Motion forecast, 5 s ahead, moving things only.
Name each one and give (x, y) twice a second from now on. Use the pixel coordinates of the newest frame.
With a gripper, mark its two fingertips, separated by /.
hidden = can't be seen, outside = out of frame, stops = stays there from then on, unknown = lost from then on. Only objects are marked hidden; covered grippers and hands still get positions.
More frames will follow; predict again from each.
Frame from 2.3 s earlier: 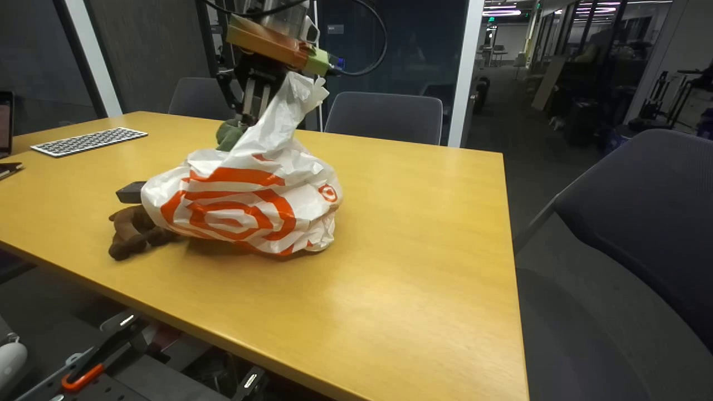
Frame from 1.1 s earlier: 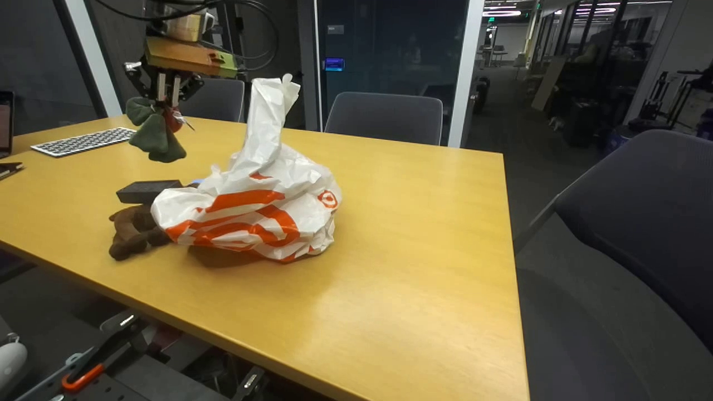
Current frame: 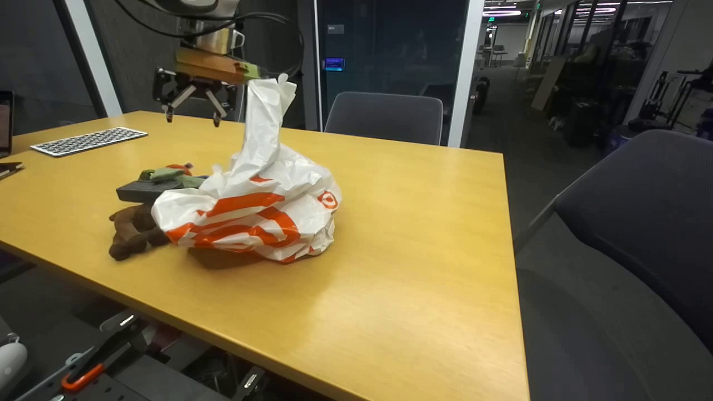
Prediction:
white and red plastic bag: (253, 199) (254, 200) (255, 202) (256, 205) (256, 206) (256, 206) (256, 206) (256, 205) (258, 206) (259, 209) (269, 205)
gripper: (217, 125)/(174, 121) (276, 100)/(228, 91) (300, 111)/(244, 100) (302, 77)/(234, 66) (261, 84)/(181, 56) (256, 98)/(180, 76) (210, 123)/(122, 82) (213, 177)/(138, 149) (239, 179)/(173, 157) (245, 198)/(182, 179) (282, 201)/(233, 205)

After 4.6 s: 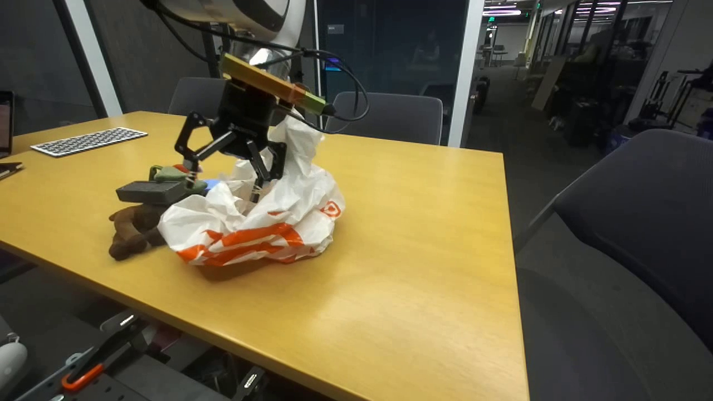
white and red plastic bag: (260, 209) (272, 204) (278, 206) (275, 216) (269, 208) (272, 204) (275, 199) (279, 194) (287, 194) (294, 196) (290, 199)
gripper: (253, 203)/(193, 191) (289, 195)/(242, 202) (304, 194)/(261, 208) (287, 218)/(242, 230) (272, 194)/(232, 210) (283, 196)/(251, 215) (295, 192)/(276, 217) (293, 188)/(276, 214) (308, 199)/(292, 220) (311, 207)/(304, 214) (308, 206)/(307, 207)

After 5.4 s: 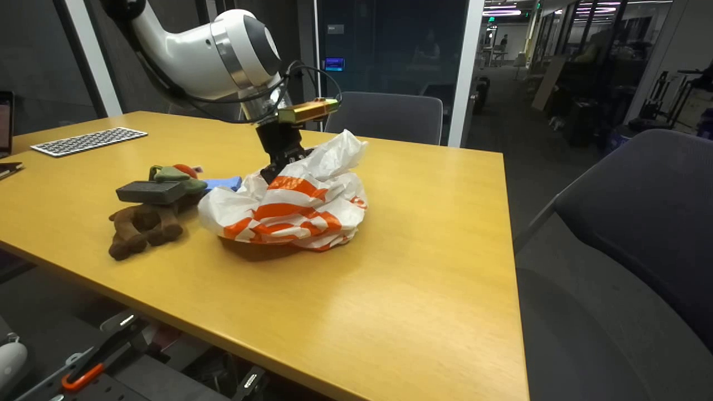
white and red plastic bag: (292, 199) (293, 194) (292, 194) (292, 193) (294, 192) (294, 193) (297, 195) (298, 196) (298, 197) (299, 195) (304, 186)
gripper: (315, 201)/(302, 211) (312, 184)/(286, 200) (311, 180)/(285, 195) (312, 179)/(287, 195) (313, 170)/(296, 188) (311, 176)/(302, 195) (320, 181)/(316, 194) (324, 183)/(322, 196) (320, 190)/(318, 206) (320, 190)/(320, 197) (319, 158)/(321, 164)

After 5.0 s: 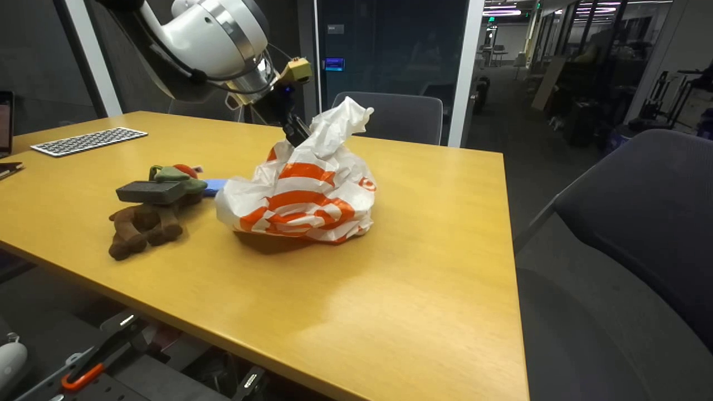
white and red plastic bag: (304, 186) (292, 180) (279, 175) (268, 169) (285, 166) (296, 159) (289, 160) (290, 152) (286, 157) stops
small yellow tub with orange lid: hidden hidden hidden (266, 106) (277, 90) (287, 72) (276, 85) (266, 67) (264, 88) (263, 105) hidden
gripper: (319, 158)/(321, 164) (294, 173)/(294, 181) (280, 135)/(280, 143) (261, 103)/(260, 111) (275, 91)/(279, 99) (279, 70)/(285, 79) (269, 81)/(272, 96) (257, 64)/(264, 80) (255, 94)/(260, 111) (252, 96)/(253, 124) (271, 115)/(268, 151)

